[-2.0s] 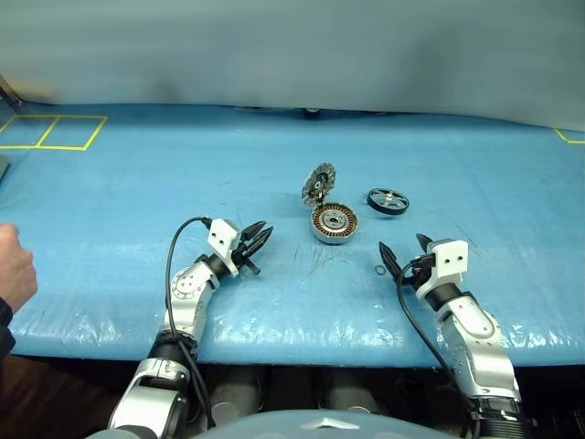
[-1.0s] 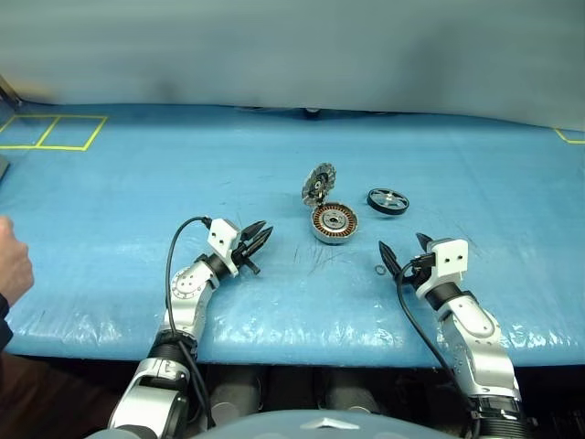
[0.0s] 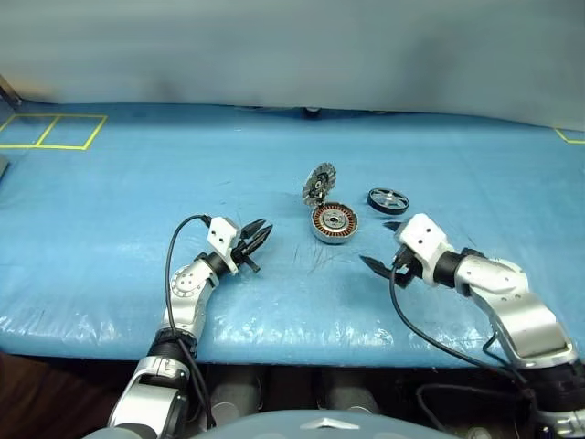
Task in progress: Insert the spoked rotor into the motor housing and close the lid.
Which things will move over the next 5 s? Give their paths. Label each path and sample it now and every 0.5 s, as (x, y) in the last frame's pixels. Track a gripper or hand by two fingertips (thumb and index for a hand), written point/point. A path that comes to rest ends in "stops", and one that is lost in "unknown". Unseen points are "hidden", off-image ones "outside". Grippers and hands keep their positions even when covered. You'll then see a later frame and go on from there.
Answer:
motor housing with copper coils: (335, 223) (335, 223) (335, 223) (338, 225) (344, 230) (311, 262) (298, 252) (289, 252) stops
round metal lid: (319, 185) (323, 185) (321, 185) (325, 185) (337, 192) (319, 219) (315, 212) (290, 205) (285, 204) stops
left gripper: (266, 219)/(272, 225) (267, 219)/(274, 224) (265, 220)/(272, 226) (265, 220)/(272, 226) (263, 220)/(271, 226) (261, 224)/(268, 230) (252, 225)/(260, 230) (250, 227)/(257, 232) (249, 240)/(255, 247) (252, 251)/(257, 259) (255, 252)/(260, 261)
right gripper: (359, 255)/(383, 224) (338, 252)/(354, 218) (339, 257)/(352, 220) (340, 251)/(348, 225) (335, 250)/(340, 234) (301, 283)/(310, 262) (281, 268)/(295, 251) (282, 228)/(303, 209) (339, 261)/(367, 249) (363, 269)/(390, 261) (370, 267)/(377, 264)

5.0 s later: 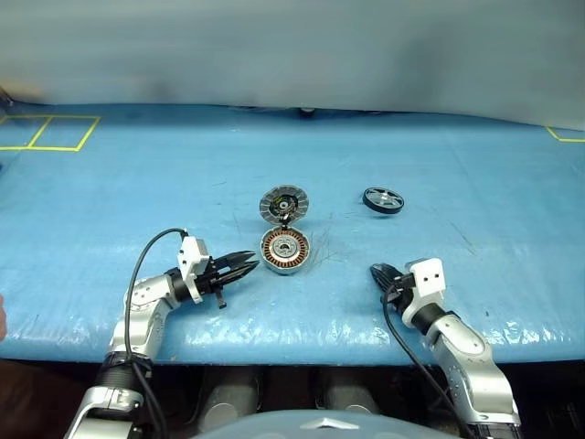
small dark washer: (376, 268) (328, 235) (302, 241) (286, 242) (282, 246) stops
right gripper: (370, 267)/(377, 264) (323, 237)/(330, 231) (298, 243)/(304, 238) (282, 244)/(288, 239) (278, 248)/(284, 242) (277, 248)/(283, 242) (275, 248)/(282, 241) stops

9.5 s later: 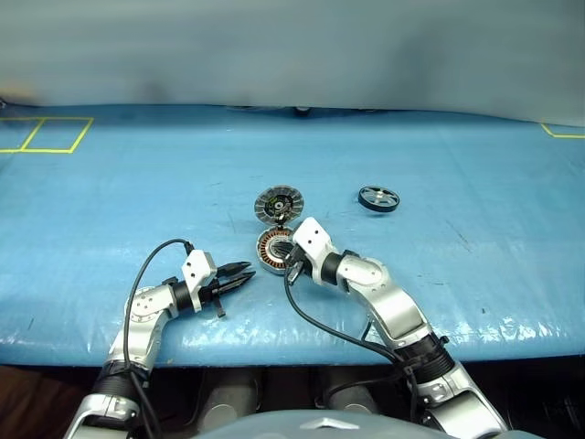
right gripper: (272, 246)/(276, 242) (275, 245)/(279, 242) (278, 245)/(281, 241) (279, 244)/(282, 241) (276, 242)/(280, 240) (277, 244)/(281, 241) (277, 242)/(281, 239) (276, 245)/(280, 241) (286, 243)/(290, 239) (311, 234)/(315, 230) (399, 202)/(403, 198)

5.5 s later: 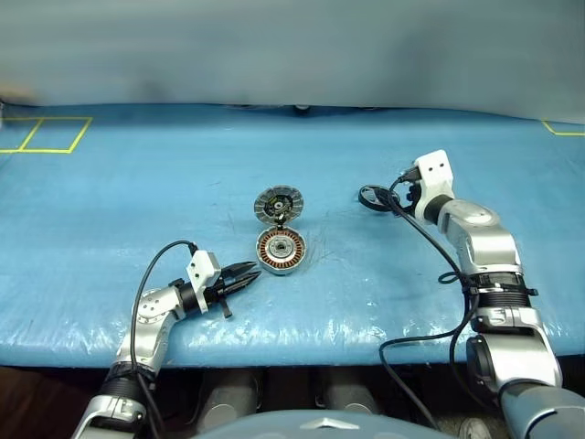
spoked rotor: (378, 198) (379, 199) (382, 198) (376, 198) (375, 200) (375, 201) (373, 208) (351, 226) (318, 240) (303, 242) (289, 244)
right gripper: (374, 192)/(383, 189) (371, 204)/(386, 193) (372, 205)/(383, 195) (365, 205)/(376, 195) (365, 207)/(376, 198) (367, 208)/(376, 200) (369, 212)/(374, 207) (348, 230)/(355, 223) (318, 246)/(325, 235) (305, 250)/(313, 236) (292, 253)/(300, 237)
human hand on the left: outside (2, 104)/(12, 112) outside outside (3, 113)/(16, 123) (5, 113)/(24, 125) (3, 117)/(23, 129) outside outside outside outside

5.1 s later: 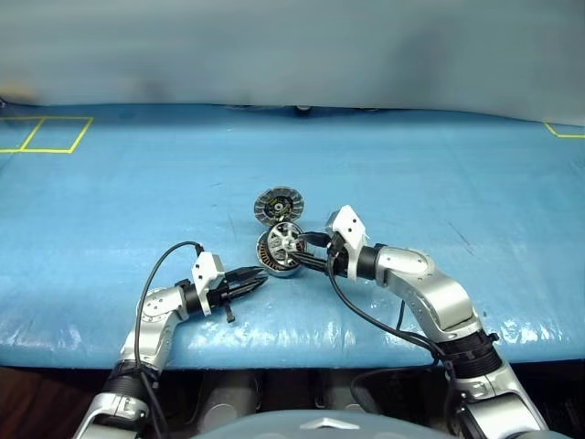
round metal lid: (279, 207) (279, 207) (279, 207) (291, 204) (291, 204) (291, 204) (289, 210) (283, 224) (278, 239) hidden hidden
left gripper: (264, 268)/(268, 278) (264, 268)/(267, 277) (263, 267)/(267, 276) (256, 240)/(260, 246) (258, 222)/(259, 225) (258, 230)/(259, 232) (253, 250)/(254, 252) (253, 258)/(254, 262) (253, 267)/(254, 271) stops
right gripper: (290, 254)/(298, 237) (282, 255)/(292, 238) (277, 250)/(282, 241) (279, 252)/(283, 247) (299, 254)/(303, 248) (327, 235)/(333, 231) (337, 218)/(342, 214) (304, 229)/(308, 224) (271, 241)/(274, 233) (282, 247)/(285, 239) (295, 250)/(300, 243)

